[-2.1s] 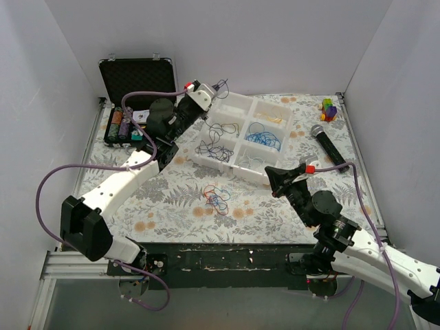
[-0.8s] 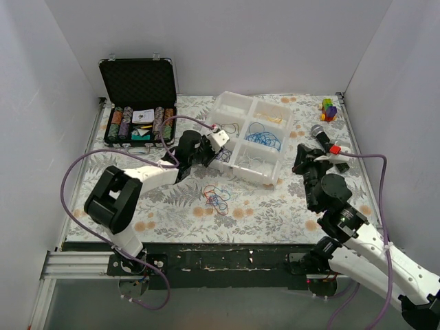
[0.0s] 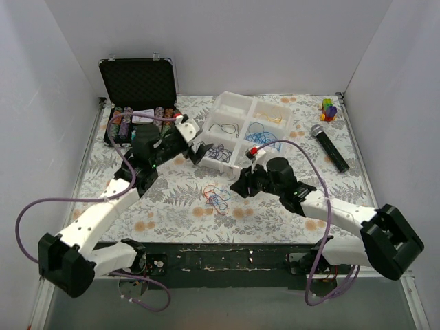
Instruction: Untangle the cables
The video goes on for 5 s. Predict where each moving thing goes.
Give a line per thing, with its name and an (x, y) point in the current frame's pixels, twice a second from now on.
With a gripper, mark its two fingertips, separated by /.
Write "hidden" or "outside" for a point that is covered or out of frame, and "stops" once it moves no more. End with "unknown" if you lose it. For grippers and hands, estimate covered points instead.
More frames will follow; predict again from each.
red cable: (214, 198) (214, 198) (214, 192) (215, 182) (218, 187) (216, 190) (215, 189) (216, 188) (226, 165) (227, 177) (224, 179)
blue cable: (219, 200) (219, 200) (218, 194) (219, 185) (223, 190) (221, 192) (219, 193) (223, 188) (233, 168) (235, 173) (233, 175)
robot's left gripper: (198, 122)/(214, 144) (194, 155)/(207, 174) (190, 168)/(202, 187) (196, 171)/(205, 191) (206, 164)/(212, 187) (207, 169)/(208, 193) (213, 182)/(213, 187) (213, 188)/(213, 190) (206, 188)/(206, 193) (207, 165)/(213, 193) (219, 161)/(223, 189)
robot's right gripper: (230, 186)/(237, 181) (216, 193)/(223, 186) (218, 190)/(218, 190) (223, 170)/(223, 170) (224, 172)/(224, 172) (220, 174)/(220, 174) (217, 179)/(217, 179) (224, 169)/(224, 169) (238, 150)/(238, 150) (235, 154)/(235, 154) (232, 156)/(232, 156)

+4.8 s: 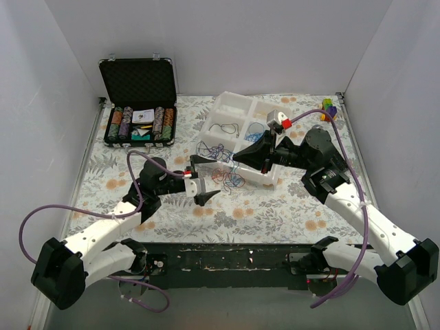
red cable: (224, 179) (225, 179) (217, 184) (202, 209) (206, 201) (207, 200) (208, 197) (215, 173) (207, 147) (203, 139) (202, 138)
blue cable: (233, 175) (232, 175) (244, 152) (270, 124) (264, 122) (261, 134) (261, 138) (261, 138) hidden hidden (261, 138)
robot's left gripper: (216, 161)/(220, 190) (224, 172)/(225, 174) (212, 184)/(212, 186) (200, 200)/(200, 202) (202, 193)/(202, 195) (202, 187)/(202, 189) (202, 186)/(203, 187) (203, 165)/(204, 166) (193, 139)/(194, 140) (191, 136)/(192, 137) (190, 134)/(191, 135)
robot's right gripper: (233, 156)/(233, 156) (231, 158)/(231, 158) (251, 125)/(251, 125) (270, 106)/(270, 106) (271, 100)/(271, 100) (266, 110)/(266, 110) (264, 129)/(264, 129) (255, 122)/(266, 119) (239, 137)/(251, 134) (232, 128)/(243, 126) (233, 132)/(245, 131)

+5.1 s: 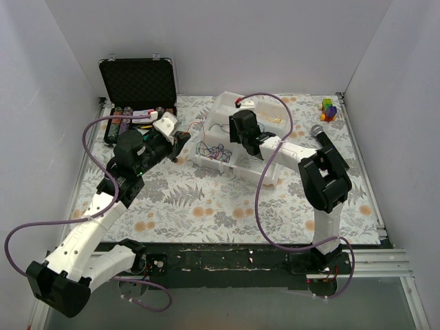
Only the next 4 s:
white compartment tray: (242, 138) (239, 139) (238, 152) (237, 169) (237, 173) stops
red cable: (201, 138) (199, 136) (203, 134) (213, 132) (218, 139) (219, 146) hidden (217, 144) (217, 144)
blue cable: (261, 138) (262, 134) (263, 147) (262, 166) (261, 171) stops
purple cable: (217, 151) (220, 158) (220, 174) (216, 193) (215, 197) stops
robot's left gripper: (189, 134)/(190, 135) (185, 132)/(186, 133) (187, 128)/(188, 128) (198, 124)/(200, 125) (209, 125)/(210, 126) (226, 143)/(227, 144) (227, 135)/(234, 149) (195, 95)/(213, 111) (165, 121)/(187, 128)
robot's right gripper: (234, 133)/(246, 132) (241, 134)/(242, 134) (242, 158)/(242, 158) (240, 180)/(240, 180) (240, 183)/(240, 183) (248, 186)/(248, 186) (249, 187)/(249, 187) (233, 185)/(245, 181) (237, 186)/(257, 181)

